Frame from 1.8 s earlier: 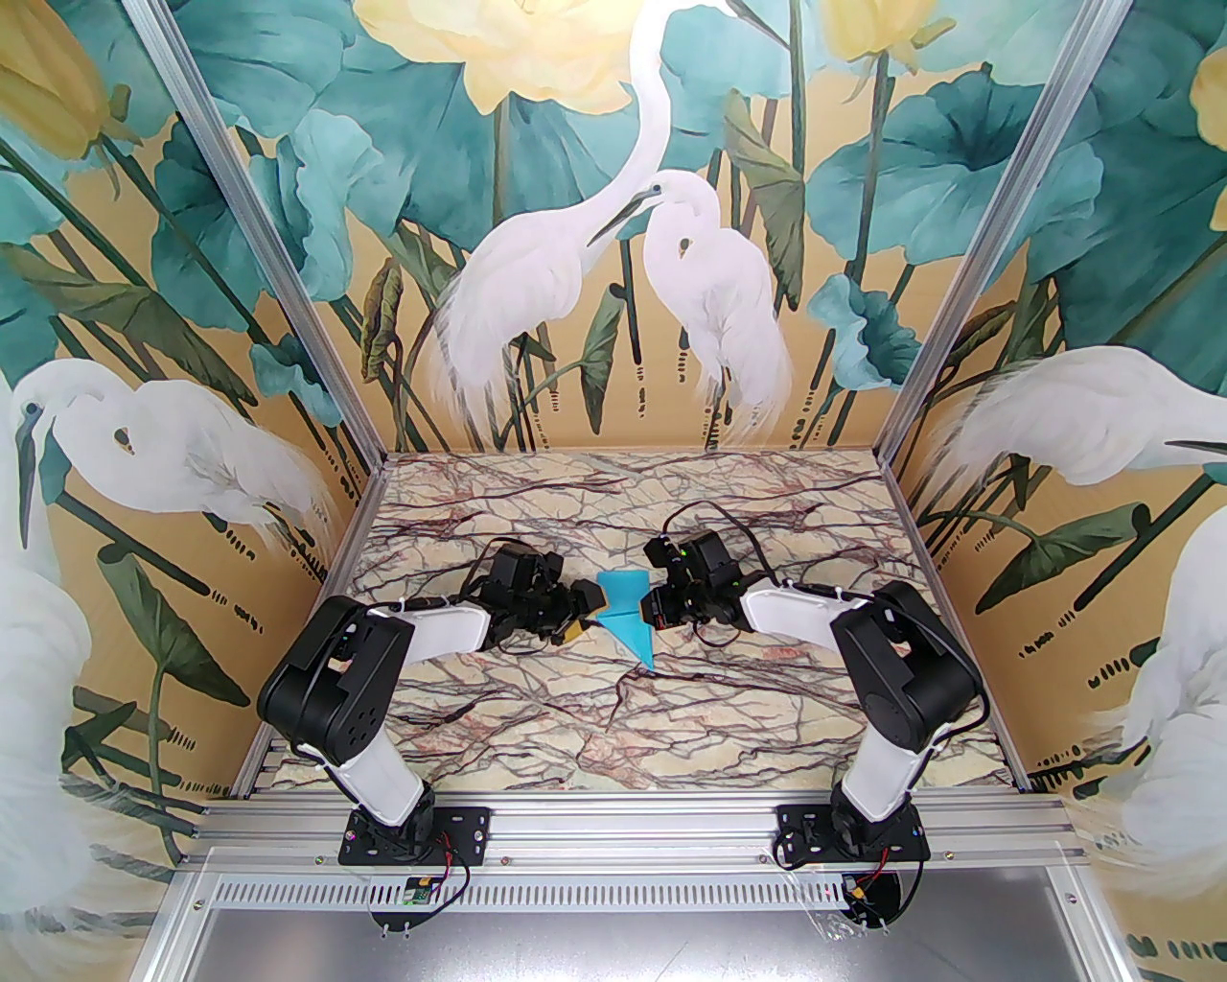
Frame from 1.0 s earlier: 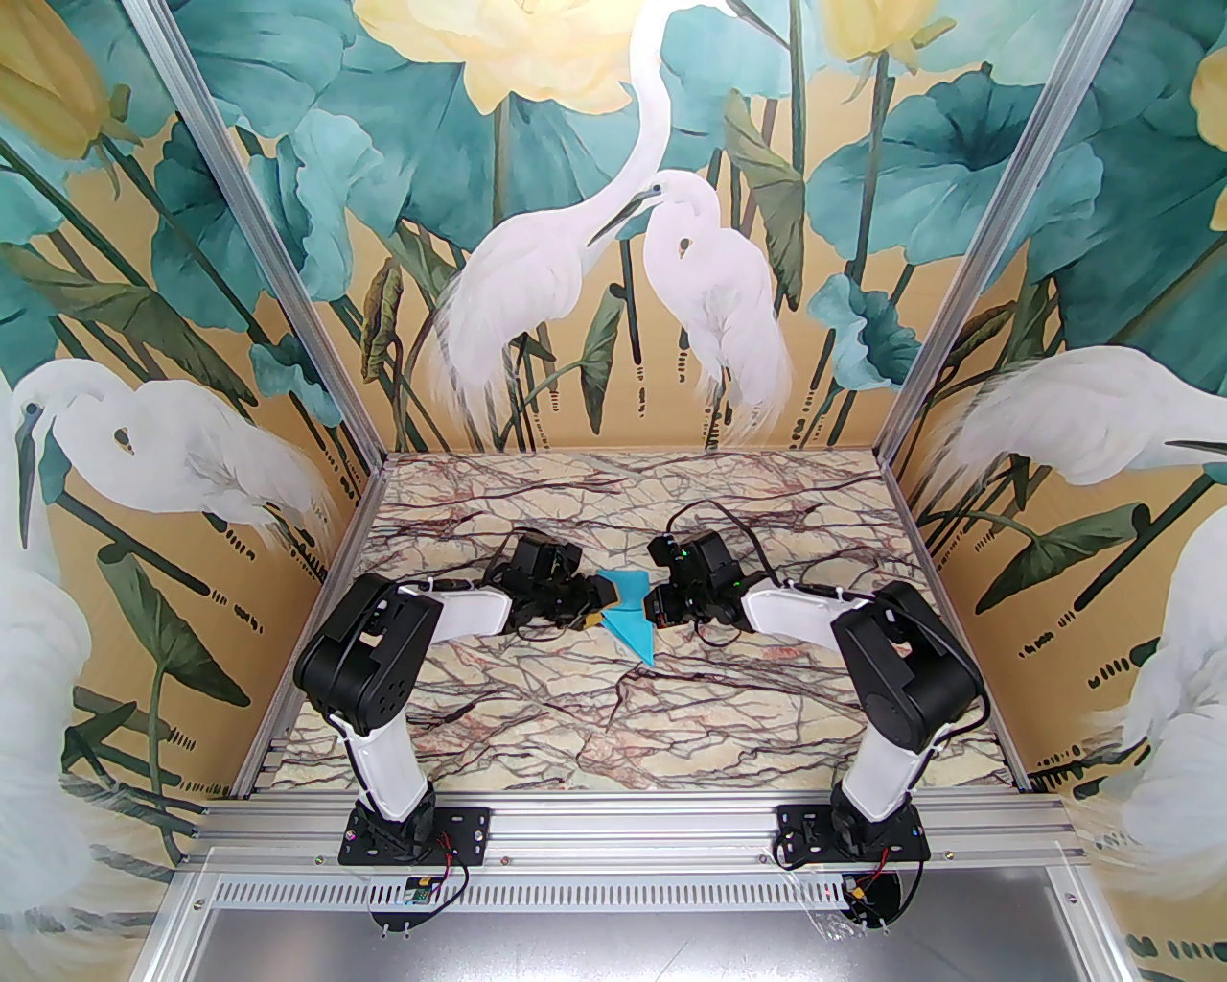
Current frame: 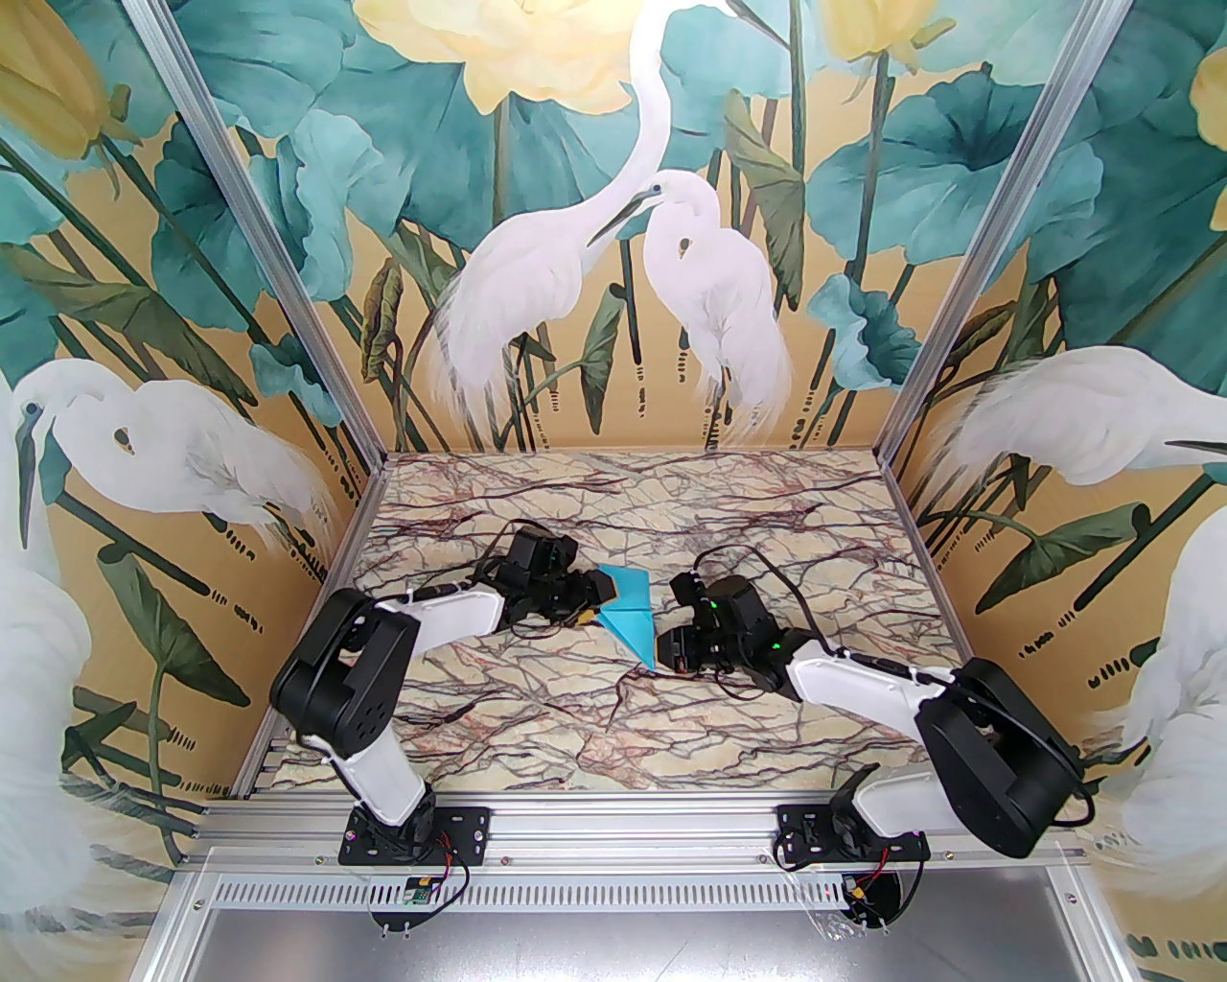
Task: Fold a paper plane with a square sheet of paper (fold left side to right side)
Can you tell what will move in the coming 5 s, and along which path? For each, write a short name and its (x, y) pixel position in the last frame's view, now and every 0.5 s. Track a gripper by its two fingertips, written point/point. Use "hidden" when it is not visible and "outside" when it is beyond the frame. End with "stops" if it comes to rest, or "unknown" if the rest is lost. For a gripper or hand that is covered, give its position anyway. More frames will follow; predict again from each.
left gripper: (615, 600)/(592, 620) (628, 620)/(620, 626) (637, 617)/(633, 623) (637, 621)/(632, 627) (635, 624)/(630, 630) (635, 625)/(629, 631) (635, 625)/(629, 631) (637, 622)/(631, 628) (628, 616)/(618, 625) (610, 610)/(593, 625) (592, 604)/(567, 625)
right gripper: (654, 662)/(658, 667) (652, 649)/(656, 655) (649, 645)/(653, 651) (642, 648)/(645, 654) (636, 650)/(640, 656) (636, 654)/(640, 659) (640, 662)/(644, 667) (650, 672)/(654, 678) (652, 662)/(656, 668) (646, 638)/(650, 644) (640, 614)/(644, 620)

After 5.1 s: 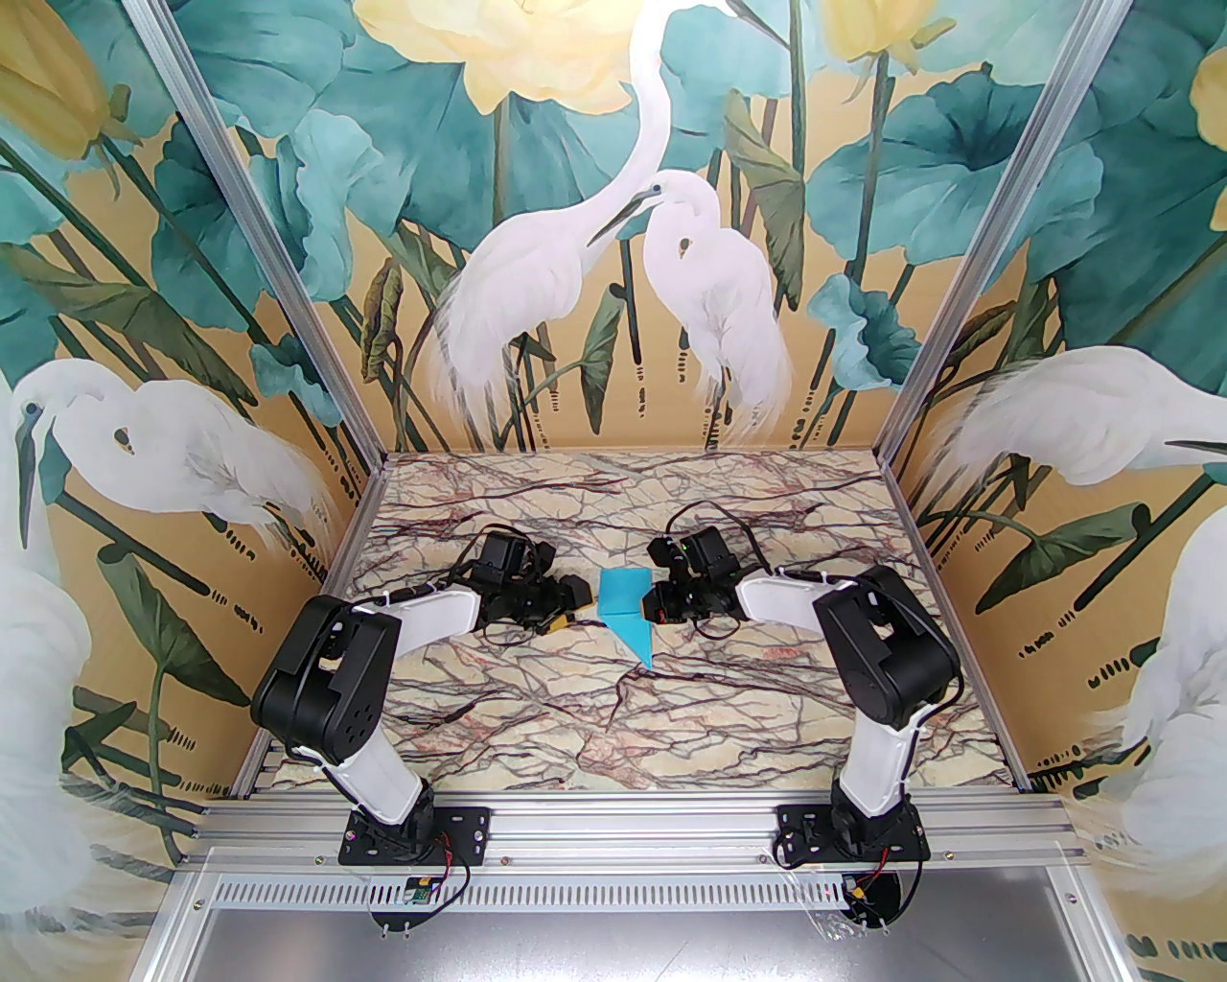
left gripper: (592, 604)/(567, 625) (604, 610)/(579, 629) (623, 600)/(602, 620) (627, 593)/(608, 608) (629, 589)/(613, 602) (629, 589)/(612, 602) (623, 585)/(604, 600) (606, 572)/(587, 589) (581, 557)/(562, 578) (589, 585)/(568, 604) (612, 595)/(593, 610)
right gripper: (642, 616)/(646, 621) (648, 616)/(652, 621) (648, 616)/(652, 621) (619, 658)/(625, 664) (623, 666)/(629, 671) (627, 667)/(633, 671) (626, 667)/(631, 671) (625, 667)/(631, 671) (625, 666)/(631, 670) stops

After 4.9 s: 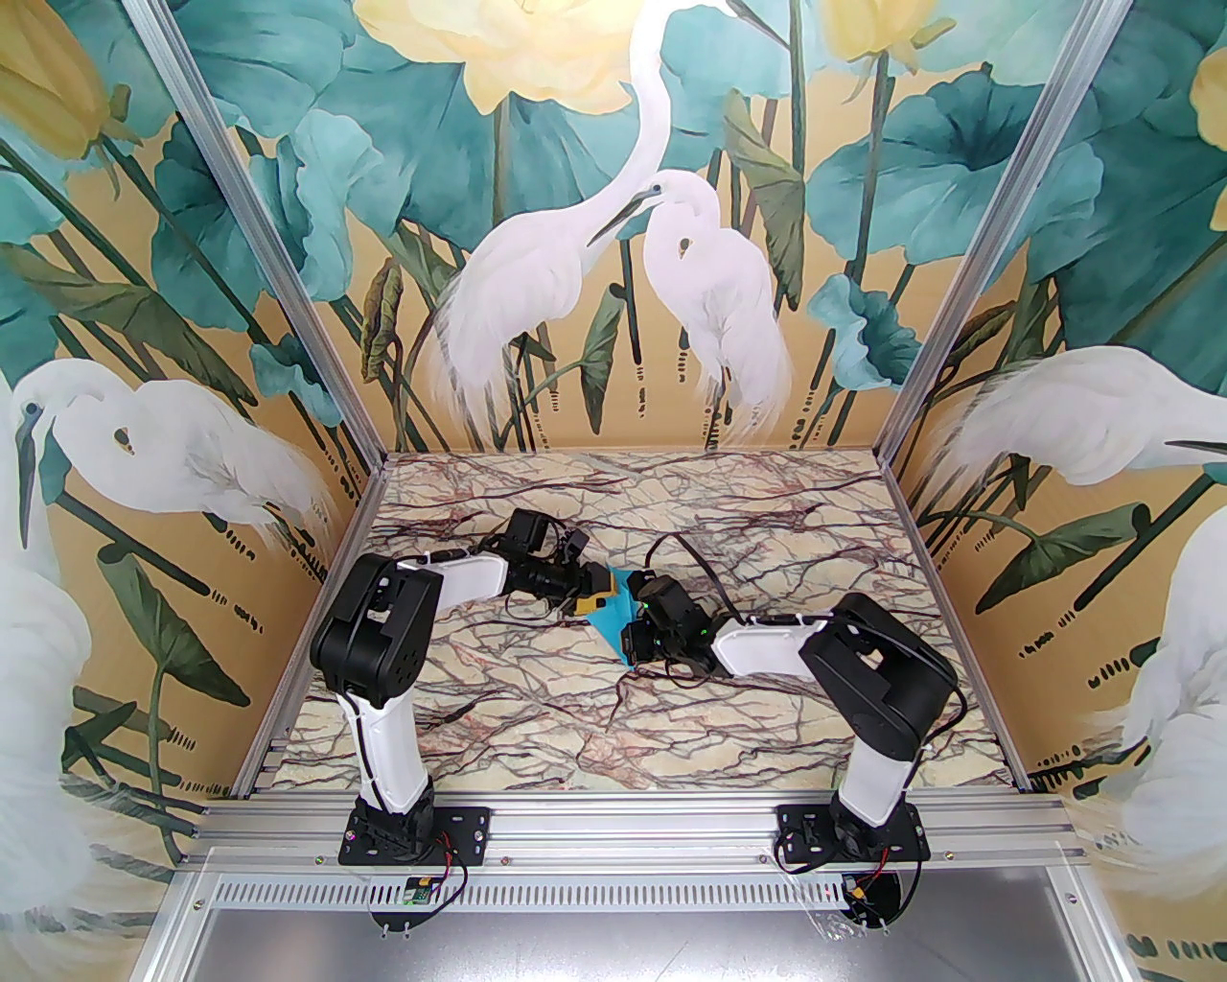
left gripper: (612, 595)/(592, 610) (614, 595)/(595, 610) (616, 595)/(596, 609) (618, 595)/(596, 608) (619, 595)/(596, 608) (619, 595)/(596, 608) (619, 595)/(596, 608) (619, 595)/(596, 608) (619, 595)/(596, 608) (619, 586)/(601, 597) (618, 572)/(608, 579)
right gripper: (625, 658)/(631, 664) (622, 654)/(628, 660) (619, 651)/(624, 657) (617, 647)/(623, 653) (627, 627)/(632, 633) (633, 605)/(637, 613) stops

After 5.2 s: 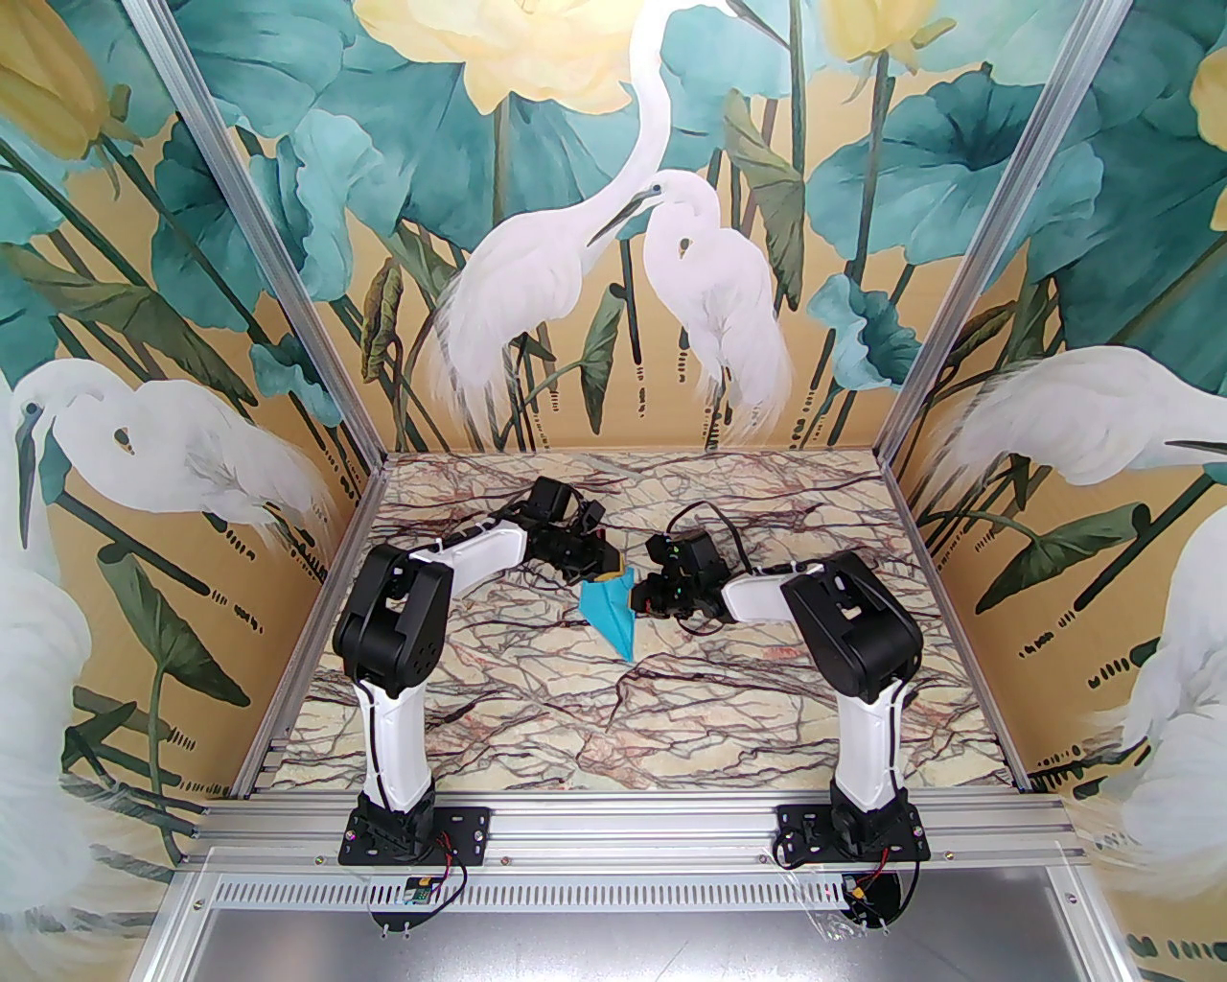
left gripper: (623, 573)/(615, 579) (623, 591)/(615, 596) (619, 600)/(613, 604) stops
right gripper: (629, 604)/(638, 616) (629, 604)/(638, 616) (629, 604)/(638, 616) (619, 614)/(625, 622) (610, 633)/(615, 639) (613, 639)/(619, 645) (615, 643)/(621, 648) (615, 633)/(621, 639) stops

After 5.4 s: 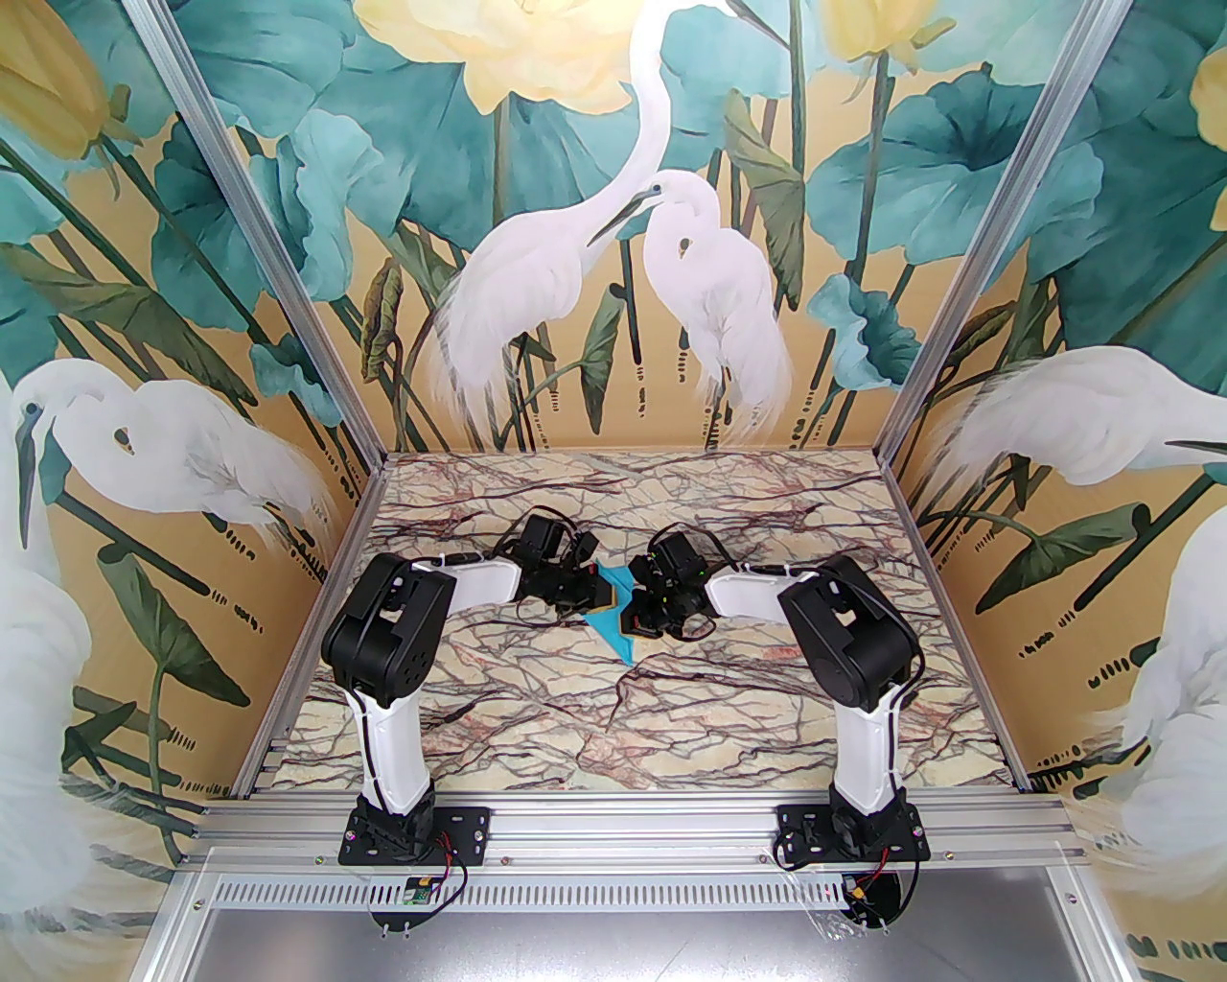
left gripper: (615, 604)/(610, 608) (617, 608)/(612, 612) (619, 606)/(613, 610) (610, 578)/(606, 584) (591, 558)/(587, 562) (596, 566)/(592, 570) (607, 581)/(602, 586) (619, 595)/(613, 601) stops

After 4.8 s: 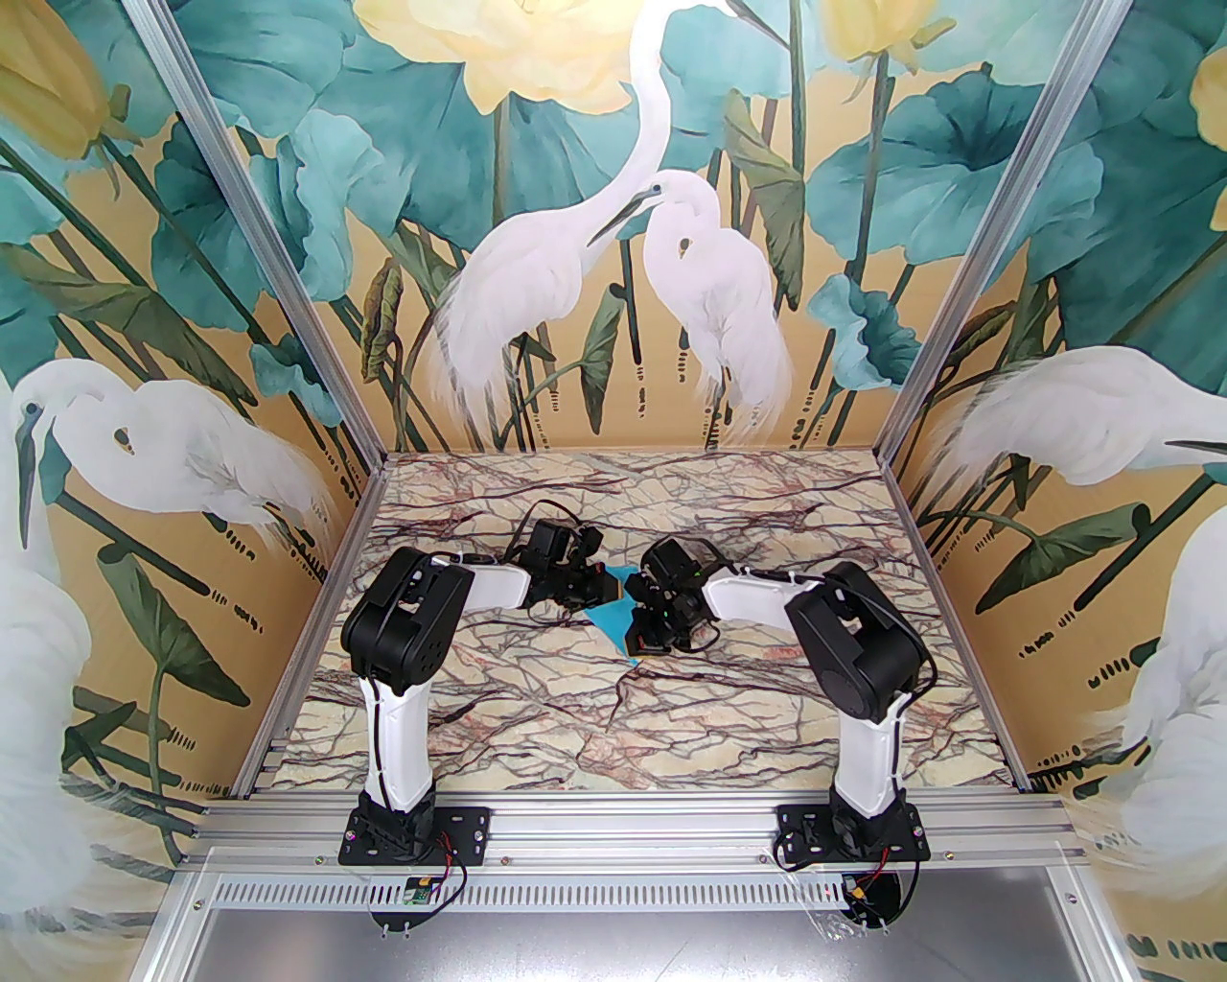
blue folded paper: (615, 610) (615, 609) (615, 607) (615, 606) (616, 605) (618, 603) (626, 566) (638, 494) stops
left gripper: (621, 598)/(615, 604) (615, 591)/(605, 602) (608, 583)/(595, 599) (602, 575)/(585, 596) (611, 577)/(592, 597) (622, 578)/(609, 590) (627, 543)/(624, 547) (631, 468)/(629, 474) (633, 461)/(631, 467) (634, 454)/(632, 460) (619, 443)/(610, 478)
right gripper: (627, 652)/(633, 658) (627, 627)/(634, 635) (627, 602)/(635, 613) (627, 577)/(637, 591) (636, 581)/(646, 593) (643, 580)/(653, 594) (656, 562)/(679, 582) (676, 524)/(718, 556) (660, 506)/(685, 526) (645, 489)/(653, 497) (650, 495)/(654, 501)

